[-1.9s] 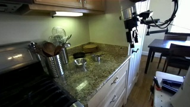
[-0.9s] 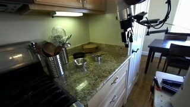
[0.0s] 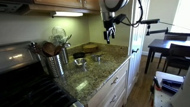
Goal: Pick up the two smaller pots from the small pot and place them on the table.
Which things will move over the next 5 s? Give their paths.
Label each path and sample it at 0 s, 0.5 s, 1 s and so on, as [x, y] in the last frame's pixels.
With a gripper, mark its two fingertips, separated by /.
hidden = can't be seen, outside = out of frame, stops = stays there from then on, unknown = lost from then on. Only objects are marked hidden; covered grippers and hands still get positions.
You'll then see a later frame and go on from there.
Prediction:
smallest steel measuring cup: [96, 57] [96, 57] [96, 57] [96, 57] [96, 57] [96, 57] [96, 57] [95, 57] [95, 56] [94, 54] [93, 53]
gripper: [113, 38]/[109, 43] [105, 43]/[102, 48] [101, 47]/[98, 53] [103, 50]/[100, 56] [102, 52]/[99, 57] [102, 54]/[99, 58] [101, 56]/[100, 58] [101, 57]/[100, 58] [101, 56]/[100, 57] [99, 52]/[99, 53] [98, 51]/[97, 51]

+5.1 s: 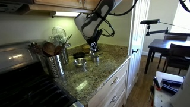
smallest steel measuring cup: [92, 53] [91, 57] [94, 59] [95, 60] [96, 61] [97, 63] [99, 64] [100, 65] [101, 65] stops
gripper: [97, 50]/[96, 51] [96, 53]/[95, 54] [99, 55]/[99, 56] [100, 57]/[100, 58] [101, 59]/[100, 60] [101, 59]/[101, 60] [101, 57]/[101, 63] [103, 52]/[101, 61] [106, 46]/[104, 54] [106, 46]/[105, 52] [103, 45]/[104, 50]

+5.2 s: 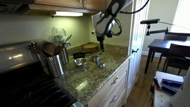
gripper: [102, 47]/[103, 52] [102, 50]/[103, 54] [101, 51]/[102, 55] [100, 52]/[102, 56] [101, 53]/[102, 57] [101, 52]/[102, 56] [100, 53]/[102, 57] [101, 55]/[102, 58] [101, 56]/[102, 58] [102, 56]/[103, 56] [103, 55]/[103, 55]

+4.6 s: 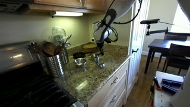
medium steel measuring cup: [96, 56] [97, 55] [98, 55] [99, 54] [101, 53] [103, 52] [106, 52] [109, 53] [110, 54] [110, 54] [112, 55]
large steel measuring cup: [95, 58] [96, 58] [97, 58] [98, 57] stops
gripper: [102, 55]/[103, 56] [103, 55]/[103, 55] [102, 53]/[102, 54] [103, 51]/[103, 52] [104, 50]/[105, 50] [107, 48]/[107, 48] [110, 47]/[110, 48] [112, 49]/[112, 50] [114, 51]/[114, 51] [113, 51]/[113, 52] [114, 52]/[114, 53]

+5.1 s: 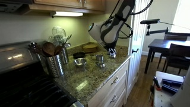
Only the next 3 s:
gripper: [115, 53]/[115, 54] [117, 55]/[116, 56] [115, 56]/[115, 57] [114, 56]/[113, 59] [114, 54]/[112, 60] [114, 50]/[111, 57] [116, 46]/[111, 53]

